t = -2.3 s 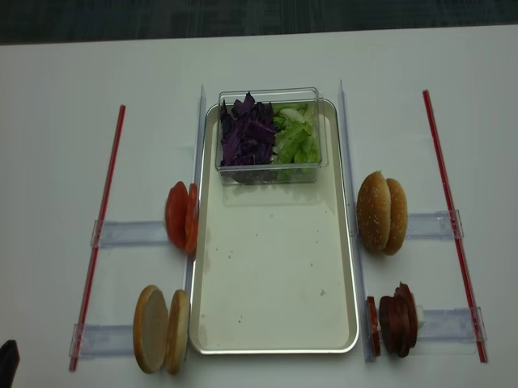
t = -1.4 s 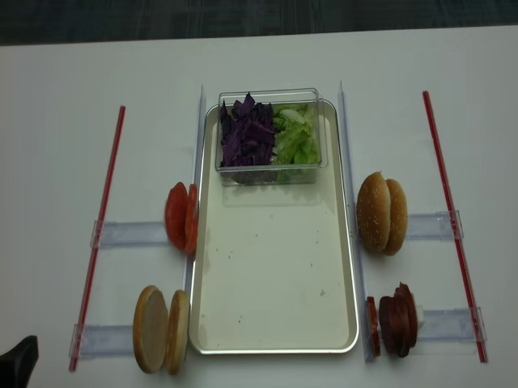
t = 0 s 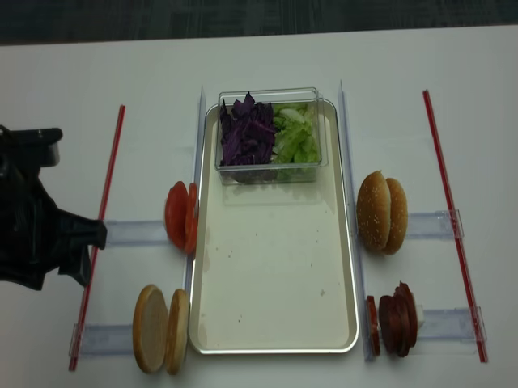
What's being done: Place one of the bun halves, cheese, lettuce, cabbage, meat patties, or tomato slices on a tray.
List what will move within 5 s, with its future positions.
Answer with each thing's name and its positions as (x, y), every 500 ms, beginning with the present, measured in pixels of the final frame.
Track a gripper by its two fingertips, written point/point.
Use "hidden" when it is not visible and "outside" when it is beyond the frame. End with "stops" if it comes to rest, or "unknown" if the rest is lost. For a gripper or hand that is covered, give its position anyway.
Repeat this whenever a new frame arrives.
black robot gripper: (86, 285)/(40, 289) (116, 285)/(69, 287) (148, 287)/(99, 288) (177, 295)/(128, 295) (197, 308)/(148, 306) (212, 320)/(163, 317) (211, 323)/(167, 319) (207, 325)/(168, 321) (204, 326)/(169, 323) (201, 325)/(169, 322) (199, 324)/(169, 321)

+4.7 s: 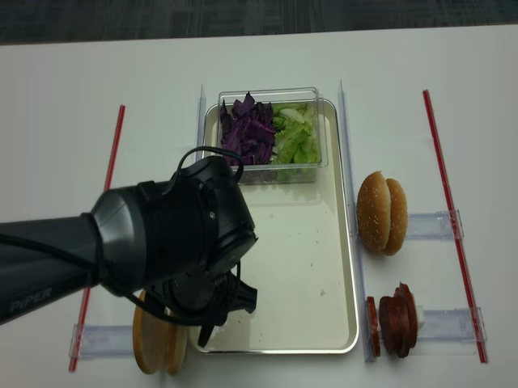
plain bun half: (178, 331) (178, 331) (178, 331) (177, 331) (176, 331) (176, 331) (177, 327) (190, 309) (211, 288) (236, 272) (257, 258)
black robot gripper: (200, 324)/(169, 321) (198, 325)/(169, 322) (195, 326)/(170, 324) (189, 326)/(171, 324) (185, 325)/(170, 323) (185, 324)/(170, 323) (187, 320)/(172, 318) (200, 300)/(184, 298) (220, 276)/(205, 274) (243, 260)/(228, 259) (261, 245)/(247, 247)

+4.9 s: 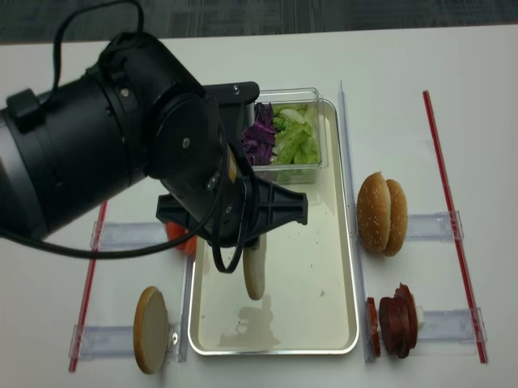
plain bun half: (255, 257) (265, 260) (274, 262) (284, 263) (288, 267) (286, 272) (283, 274) (281, 278) (281, 281) stops
black robot gripper: (260, 245)/(245, 246) (266, 246)/(252, 249) (271, 246)/(259, 252) (279, 247)/(267, 253) (281, 251)/(271, 257) (278, 256)/(269, 262) (275, 258)/(266, 265) (273, 262)/(264, 268) (272, 266)/(263, 271) (272, 264)/(261, 273) (272, 265)/(253, 275)

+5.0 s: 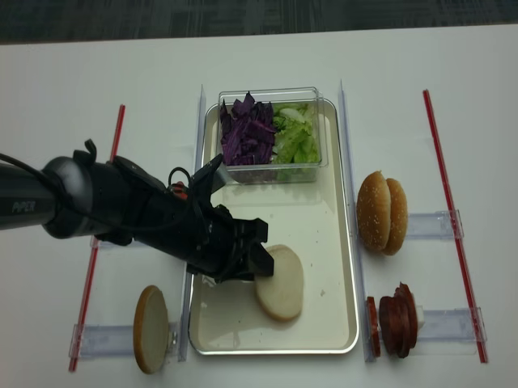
black robot gripper: (273, 265)/(254, 276) (260, 262)/(243, 272) (256, 252)/(238, 261) (249, 237)/(224, 245) (198, 214)/(170, 219) (118, 205)/(89, 211) (75, 210)/(46, 215) (51, 216)/(22, 222) (42, 269)/(16, 279) (37, 342)/(16, 356) outside

